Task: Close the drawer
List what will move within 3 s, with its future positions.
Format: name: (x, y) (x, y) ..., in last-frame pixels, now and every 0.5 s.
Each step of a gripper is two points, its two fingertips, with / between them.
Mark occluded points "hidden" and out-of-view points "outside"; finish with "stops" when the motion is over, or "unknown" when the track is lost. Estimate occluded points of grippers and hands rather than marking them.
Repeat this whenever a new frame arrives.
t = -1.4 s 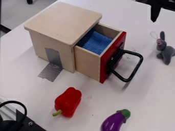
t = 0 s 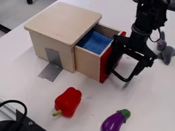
wooden drawer with red front and black handle: (100, 52) (97, 50) (95, 49) (85, 44) (77, 41) (74, 40) (74, 40)
black robot gripper: (108, 72)/(134, 77) (116, 76)/(129, 80) (120, 78)/(126, 82) (111, 71)/(117, 75) (103, 68)/(109, 72) (97, 67)/(104, 71) (92, 66)/(104, 71)

